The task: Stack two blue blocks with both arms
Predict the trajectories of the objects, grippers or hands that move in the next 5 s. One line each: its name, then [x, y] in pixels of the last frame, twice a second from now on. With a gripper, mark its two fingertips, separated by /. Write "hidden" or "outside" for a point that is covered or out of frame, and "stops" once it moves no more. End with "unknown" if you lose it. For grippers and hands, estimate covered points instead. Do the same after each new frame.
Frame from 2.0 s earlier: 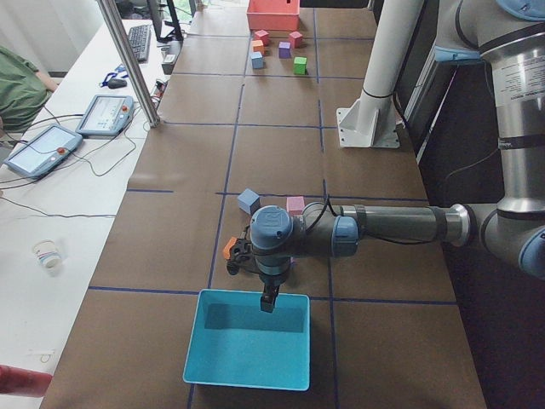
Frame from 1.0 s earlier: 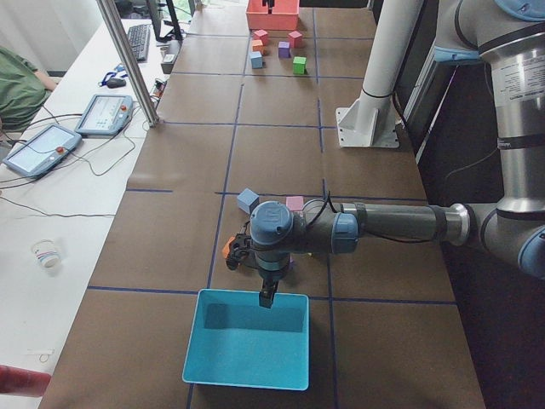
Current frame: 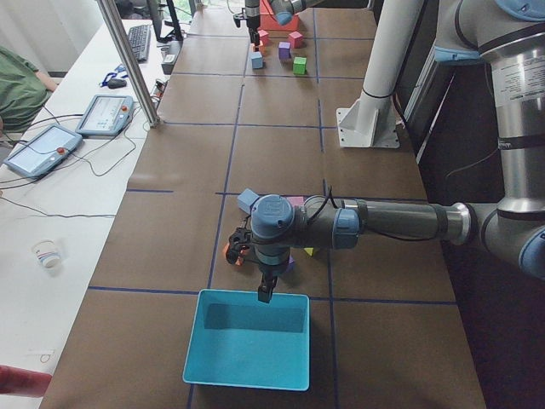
light blue block: [256, 60] [256, 60] [256, 60] [255, 61] [252, 67] [247, 82] [249, 96] [251, 111] [253, 123] stops
robot's left gripper: [268, 296]/[278, 266] [268, 294]/[278, 265] [270, 292]/[280, 262] [270, 291]/[280, 262] [270, 291]/[280, 262] [270, 291]/[281, 262] [270, 291]/[281, 261] [271, 288]/[282, 259] [271, 288]/[282, 259] [261, 282]/[273, 253] [239, 265]/[253, 238]
robot's right gripper: [256, 53]/[252, 45] [256, 58]/[252, 49] [258, 60]/[253, 52] [258, 63]/[254, 57] [252, 66]/[250, 61] [247, 88]/[247, 82] [250, 117]/[251, 110] [253, 126]/[254, 118] [246, 115]/[248, 103] [235, 76]/[235, 66] [247, 32]/[241, 24]

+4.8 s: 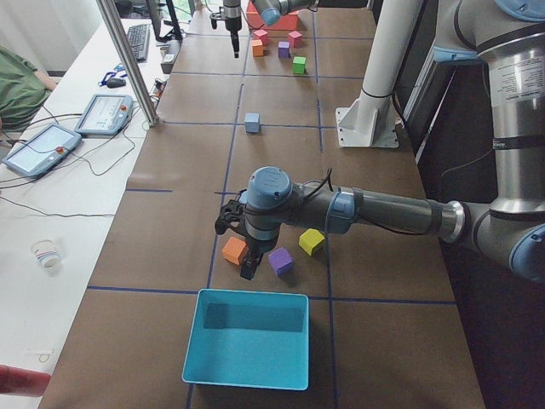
light blue block: [249, 201] [249, 201] [249, 201] [249, 201] [249, 201] [249, 201] [248, 199] [244, 183] [241, 166] [241, 134] [246, 113]
robot's left gripper: [248, 273]/[263, 246] [234, 253]/[247, 227] [236, 220]/[249, 198] [245, 205]/[258, 188] [243, 204]/[255, 187] [247, 208]/[260, 192] [247, 210]/[259, 195] [247, 204]/[255, 195] [240, 178]/[246, 168] [240, 135]/[244, 126] [247, 117]/[249, 110]
robot's right gripper: [238, 54]/[235, 44] [258, 14]/[251, 7] [277, 1]/outside stops

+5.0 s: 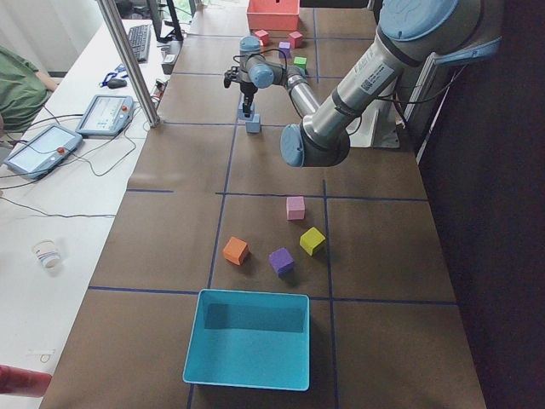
robot's left gripper: [247, 117]/[249, 110] [250, 118]/[252, 109] [251, 117]/[254, 106] [249, 109]/[254, 96] [238, 145]/[248, 130] [230, 203]/[243, 183] [245, 262]/[255, 237] [258, 281]/[266, 255] [265, 299]/[270, 269] stops

